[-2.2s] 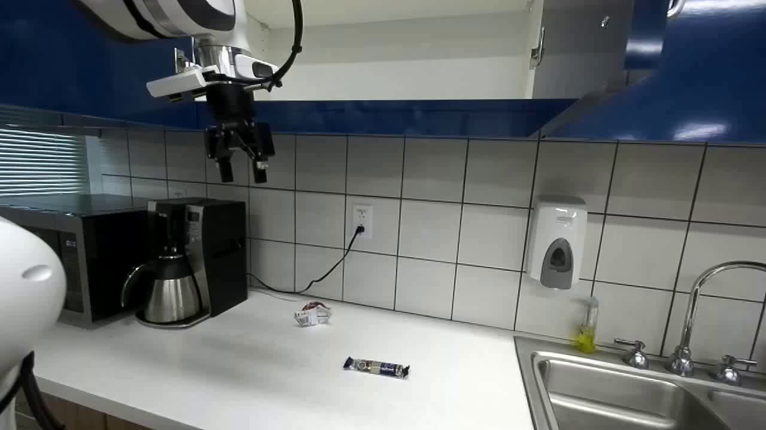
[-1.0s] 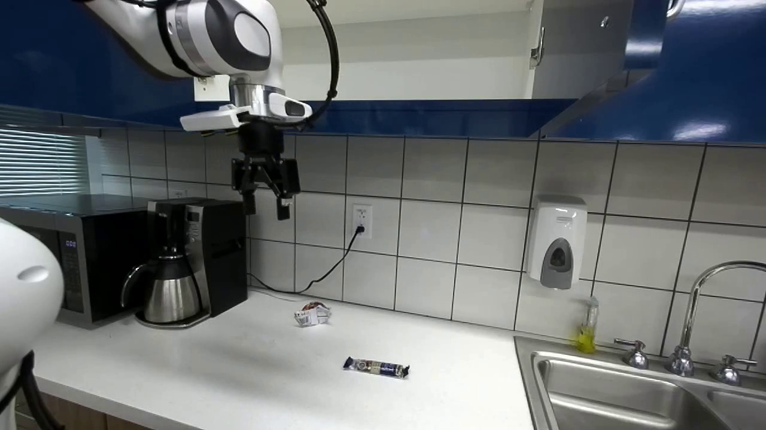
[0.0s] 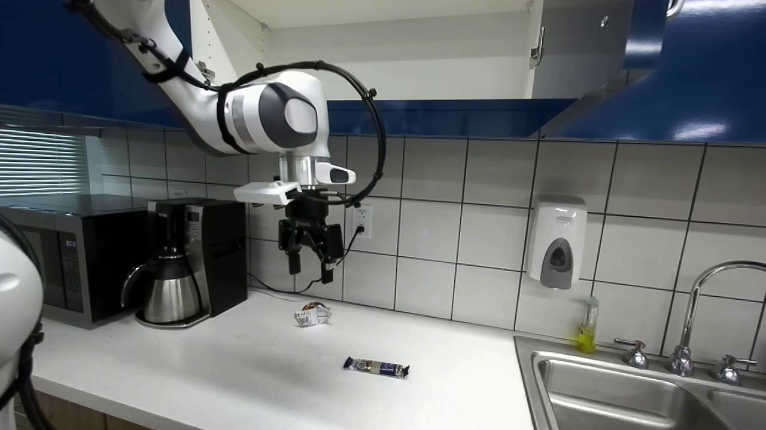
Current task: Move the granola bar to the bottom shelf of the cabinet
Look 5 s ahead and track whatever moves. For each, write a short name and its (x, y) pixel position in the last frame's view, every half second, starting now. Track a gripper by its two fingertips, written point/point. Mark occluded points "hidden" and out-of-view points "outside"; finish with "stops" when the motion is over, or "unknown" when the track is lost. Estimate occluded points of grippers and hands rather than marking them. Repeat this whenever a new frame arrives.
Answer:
gripper: (328, 281)/(296, 274) (335, 312)/(306, 302) (353, 326)/(326, 315) (370, 336)/(346, 325) (377, 341)/(354, 332) (385, 349)/(362, 339) (388, 352)/(365, 342) (388, 353)/(366, 342) (384, 355)/(362, 344) (372, 360)/(356, 347) (375, 366)/(369, 349)

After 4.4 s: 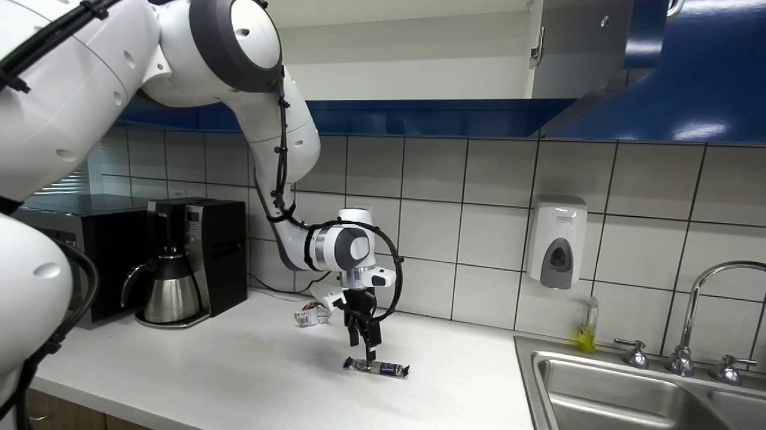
dark blue wrapped granola bar: (376, 368) (376, 368) (376, 368) (376, 368) (376, 368) (376, 368) (376, 367) (377, 367) (377, 361) (378, 351) (379, 339)
gripper: (373, 359)/(355, 346) (376, 365)/(368, 348) (372, 371)/(370, 352) (375, 373)/(374, 355) (378, 376)/(377, 358) (379, 377)/(378, 363) (380, 372)/(380, 365) (380, 372)/(380, 365) (381, 370)/(380, 363) (380, 359)/(379, 353) (382, 343)/(382, 336)

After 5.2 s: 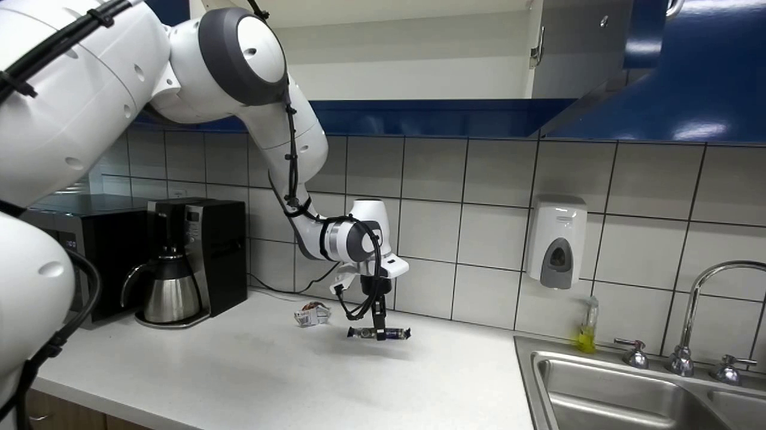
dark blue wrapped granola bar: (379, 333) (373, 330) (366, 330) (359, 329) (351, 328) (342, 326) (337, 326) (331, 326) (319, 332) (307, 337) (298, 335)
gripper: (382, 339)/(382, 333) (378, 335)/(375, 329) (371, 334)/(364, 329) (369, 333)/(361, 329) (356, 329)/(346, 327) (351, 328)/(340, 327) (348, 325)/(337, 324) (341, 326)/(330, 325) (330, 331)/(318, 330) (317, 339)/(304, 337) (310, 336)/(297, 334)

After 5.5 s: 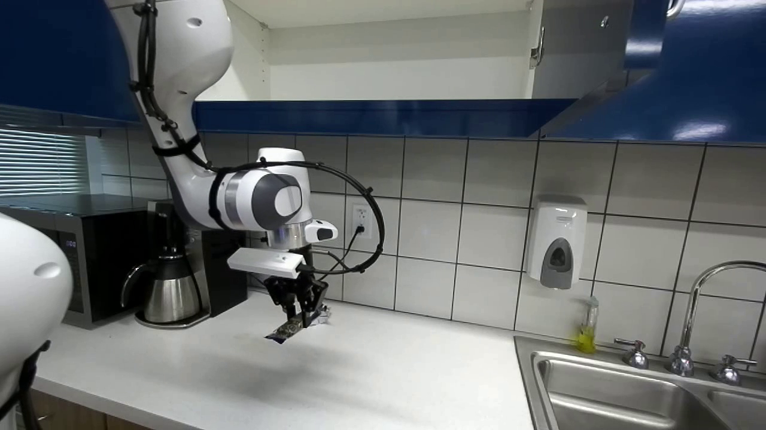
dark blue wrapped granola bar: (296, 325) (295, 303) (295, 279) (295, 257) (293, 239) (290, 218) (288, 197) (283, 175) (277, 150) (271, 124) (265, 103)
gripper: (307, 325)/(294, 323) (306, 306)/(292, 304) (305, 281)/(292, 279) (303, 261)/(290, 260) (304, 242)/(291, 241) (303, 220)/(290, 220) (300, 201)/(287, 201) (297, 177)/(284, 178) (292, 153)/(279, 154) (286, 127)/(272, 128) (280, 106)/(267, 108)

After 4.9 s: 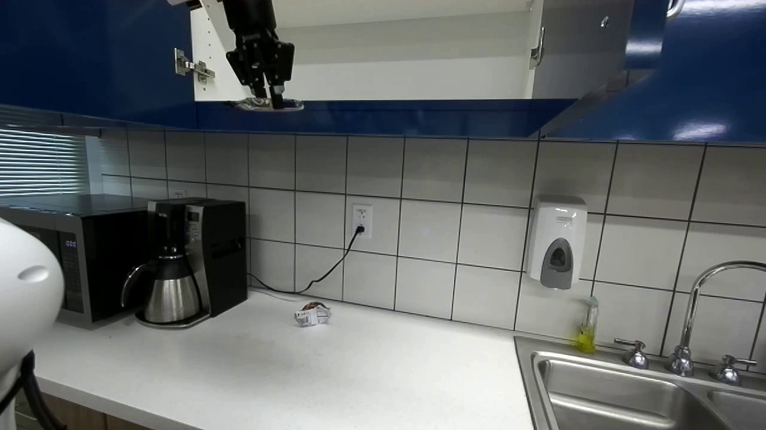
dark blue wrapped granola bar: (266, 105) (263, 85) (264, 71) (270, 68) (280, 69) (289, 73) (296, 77) (301, 82) (307, 88) (310, 96) (311, 101)
gripper: (280, 109)/(267, 110) (279, 90)/(266, 91) (279, 72)/(266, 73) (283, 71)/(270, 72) (292, 72)/(280, 73) (300, 77)/(288, 77) (306, 80)/(295, 80) (310, 84)/(299, 83) (315, 93)/(304, 91) (319, 100)/(309, 99) (321, 104)/(311, 102)

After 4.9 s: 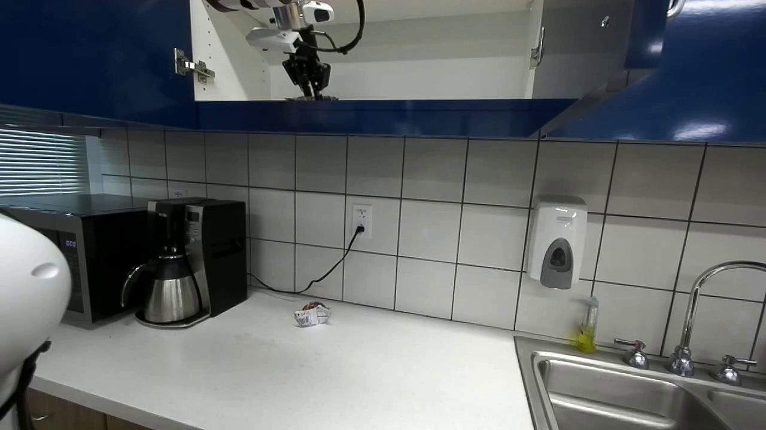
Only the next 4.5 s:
gripper: (320, 103)/(311, 102) (328, 105)/(308, 102) (331, 100)/(306, 97) (331, 95)/(305, 92) (328, 85)/(302, 82) (326, 80)/(299, 77) (322, 78)/(293, 77) (318, 87)/(286, 88) (317, 118)/(281, 118) (305, 175)/(267, 172)

